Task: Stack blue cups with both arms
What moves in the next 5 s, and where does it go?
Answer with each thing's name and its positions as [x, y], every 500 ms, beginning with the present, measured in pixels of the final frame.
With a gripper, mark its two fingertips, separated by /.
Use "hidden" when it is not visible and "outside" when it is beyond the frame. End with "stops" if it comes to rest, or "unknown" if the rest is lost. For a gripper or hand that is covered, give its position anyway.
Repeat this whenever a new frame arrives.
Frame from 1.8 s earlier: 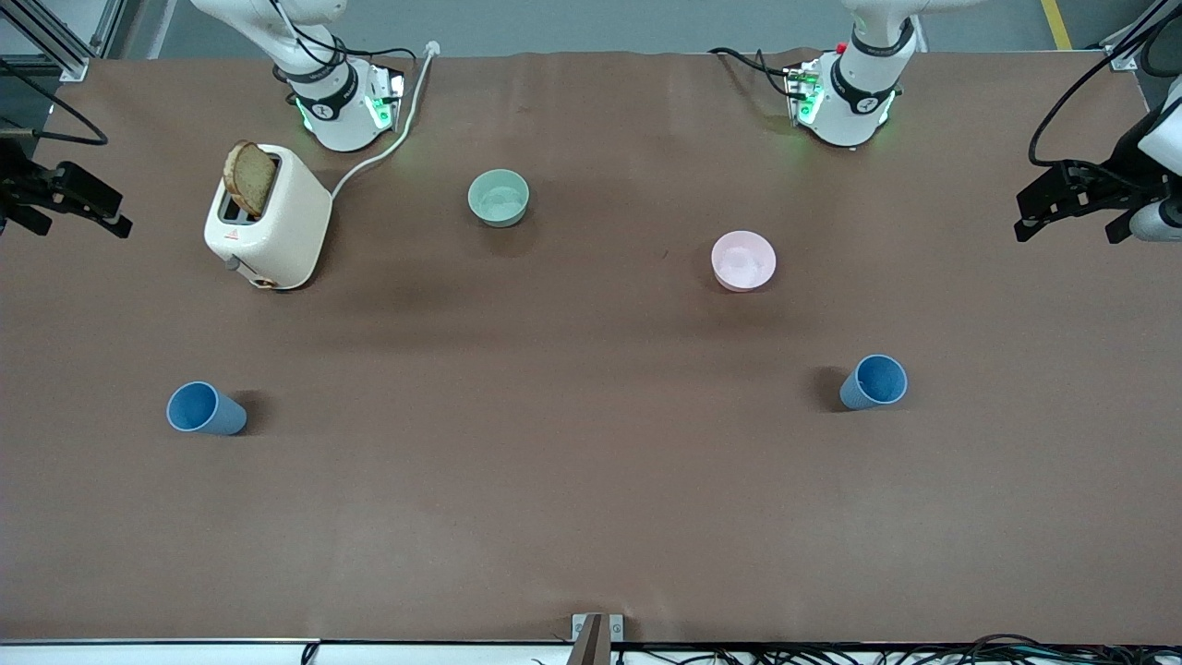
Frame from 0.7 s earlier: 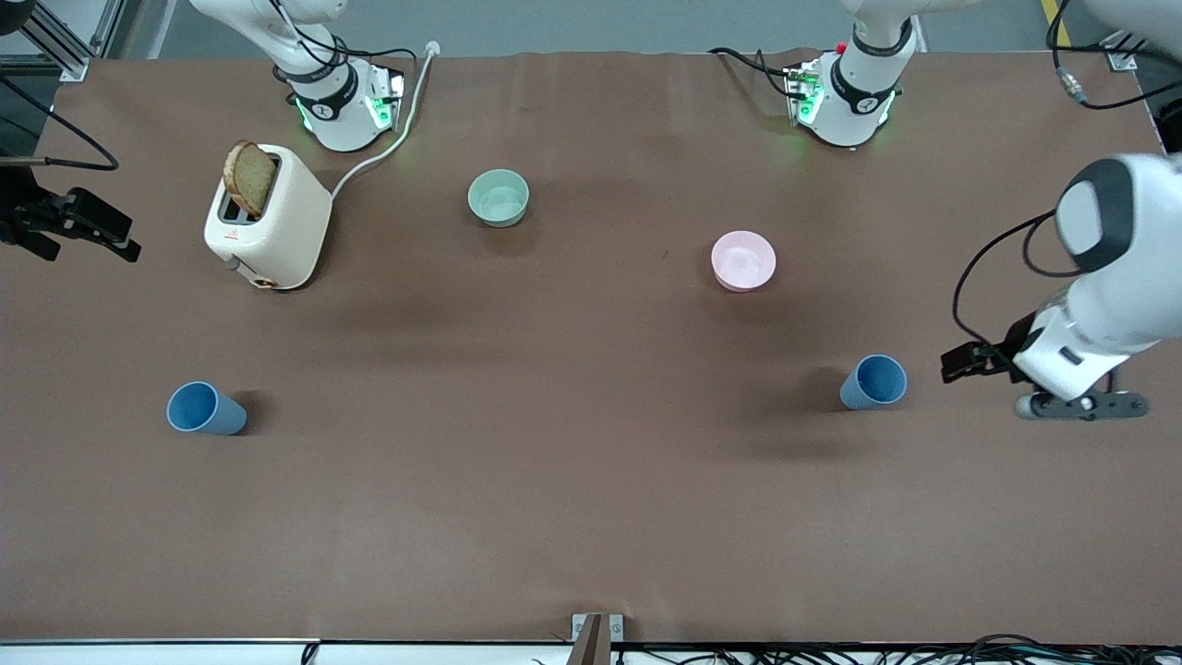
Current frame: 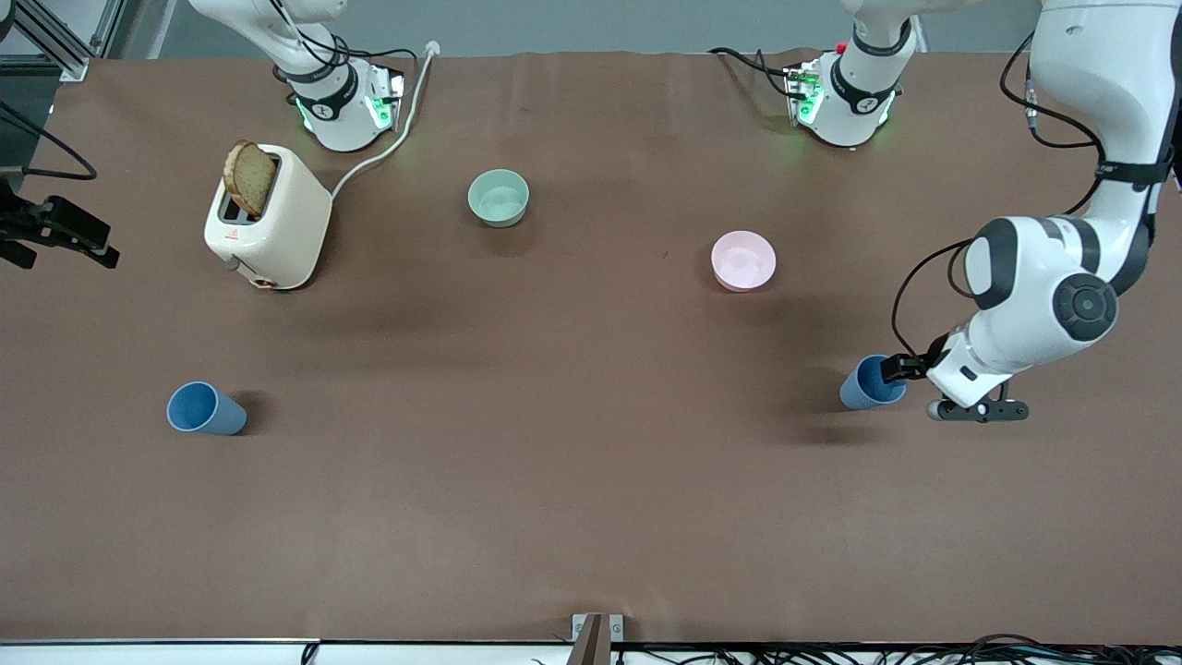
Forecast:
blue cup: [874, 382] [844, 381] [757, 375] [650, 366] [609, 362] stops
robot's left gripper: [887, 379]/[932, 379] [876, 381]/[883, 381] [772, 379]/[774, 378] [647, 353]/[649, 353] [623, 358]/[629, 355] [646, 378]/[685, 359] [771, 374]/[832, 351] [974, 267]/[1059, 261] [993, 225]/[1075, 226] [978, 198]/[1059, 200] [988, 197]/[1072, 199]
robot's right gripper: [36, 261]/[112, 261] [39, 261]/[115, 261] [45, 256]/[119, 259] [44, 255]/[118, 259] [43, 255]/[118, 259] [43, 255]/[117, 259] [43, 255]/[117, 260] [43, 256]/[117, 260] [42, 257]/[116, 261] [40, 269]/[112, 275] [21, 303]/[89, 312]

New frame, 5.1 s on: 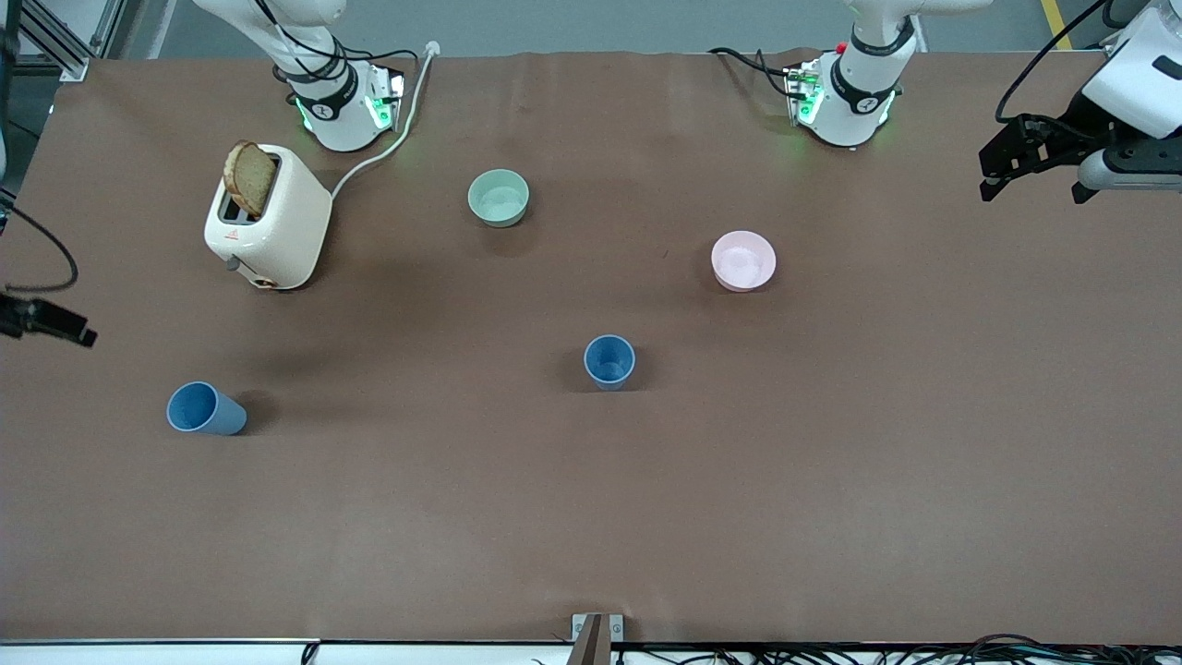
blue cup: [205, 408] [205, 408] [206, 408] [220, 403] [285, 387] [438, 352] [559, 331] [605, 337] [609, 348] [609, 358] [609, 358]
robot's left gripper: [987, 196]/[1070, 198] [984, 198]/[1067, 200] [980, 212]/[1062, 214] [977, 216]/[1058, 219] stops
robot's right gripper: [24, 330]/[89, 339] [100, 406]/[153, 412] [160, 404]/[193, 407] [187, 407]/[189, 407] [247, 385]/[249, 385] [413, 347]/[415, 347] [546, 314]/[549, 315] [585, 329]/[588, 330] [580, 334]/[582, 335] [562, 338]/[592, 344] [369, 348]/[429, 365]

